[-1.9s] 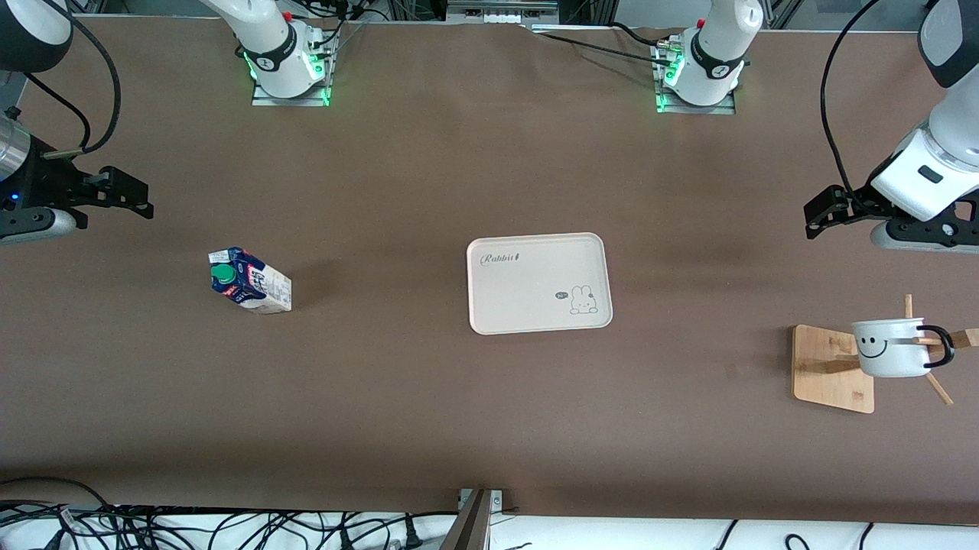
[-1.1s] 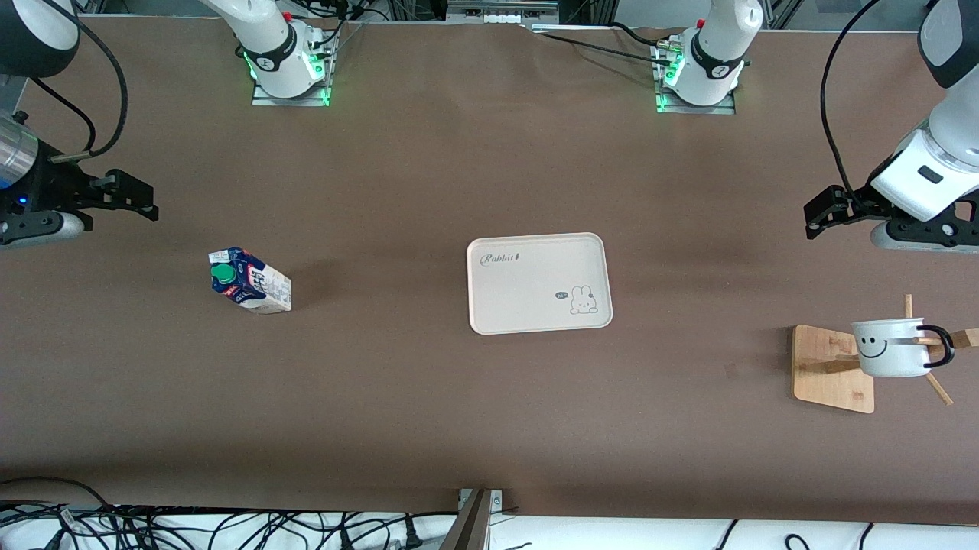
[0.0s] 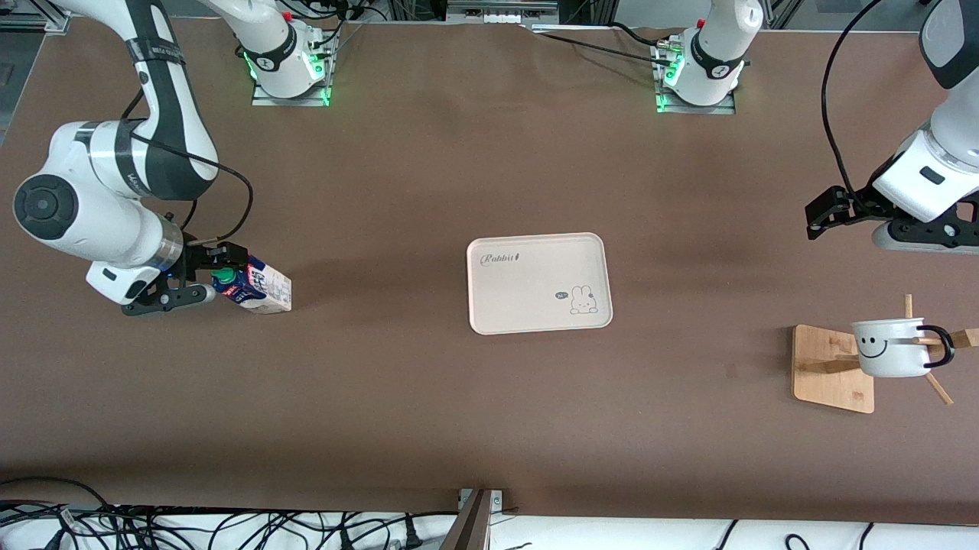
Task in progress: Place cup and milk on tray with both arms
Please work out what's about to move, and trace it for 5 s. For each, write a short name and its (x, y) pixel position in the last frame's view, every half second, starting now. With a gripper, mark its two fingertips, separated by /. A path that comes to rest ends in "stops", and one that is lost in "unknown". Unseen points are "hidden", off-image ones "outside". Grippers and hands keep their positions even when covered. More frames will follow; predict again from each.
blue and white milk carton: (251, 281) (251, 281) (250, 282) (259, 284) (312, 275) (416, 263) (475, 260) (494, 260) stops
robot's left gripper: (811, 234)/(874, 238) (812, 234)/(874, 238) (812, 234)/(874, 238) (812, 234)/(874, 238) (812, 235)/(874, 238) (812, 235)/(874, 238) (812, 235)/(874, 238) (812, 235)/(874, 238) (813, 236)/(876, 239) (816, 271)/(879, 274) (835, 308)/(890, 294)
robot's right gripper: (193, 276)/(240, 266) (207, 271)/(242, 264) (215, 270)/(240, 265) (212, 275)/(237, 270) (265, 259)/(290, 255) (397, 239)/(422, 235) (460, 232)/(485, 228) (472, 243)/(495, 238) (468, 247)/(498, 241) (461, 251)/(508, 244) (411, 262)/(463, 259)

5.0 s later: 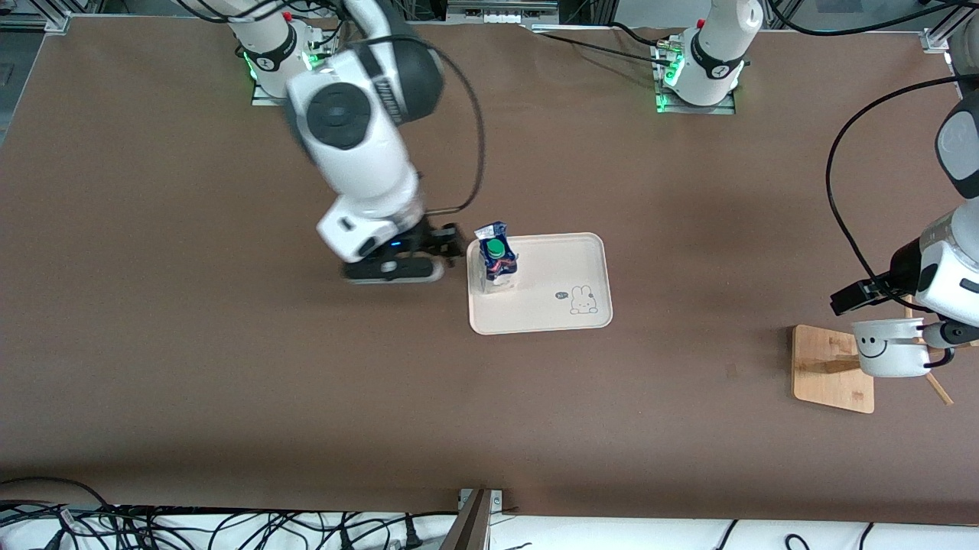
white smiley mug: (896, 347) (896, 347) (896, 347) (896, 347) (892, 346) (866, 340) (827, 317) (767, 265) (721, 228) hidden hidden
robot's left gripper: (836, 308)/(891, 293) (853, 318)/(898, 298) (859, 334)/(889, 312) (869, 342)/(881, 327) (873, 342)/(876, 339) (856, 341)/(857, 339) (806, 317)/(809, 316) (746, 244)/(750, 243) (709, 203)/(713, 202) (652, 211)/(656, 211) (591, 253)/(594, 252)
robot's right gripper: (399, 264)/(451, 263) (249, 267)/(304, 271) (161, 233)/(216, 233) (98, 196)/(154, 192) (109, 194)/(167, 189) (99, 197)/(159, 194) (89, 198)/(151, 195) stops

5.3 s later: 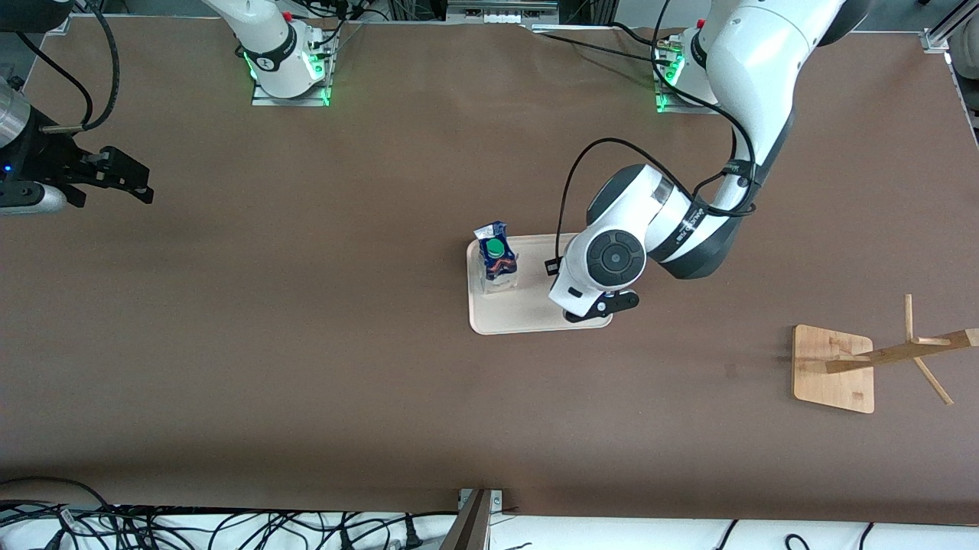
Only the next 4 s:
robot's left gripper: (572, 259)/(575, 258) (565, 269)/(568, 268) (555, 271)/(566, 267) (546, 276)/(584, 263) (605, 271)/(653, 259) (728, 253)/(786, 256) (827, 241)/(890, 245) (810, 216)/(873, 222) (814, 217)/(878, 222)

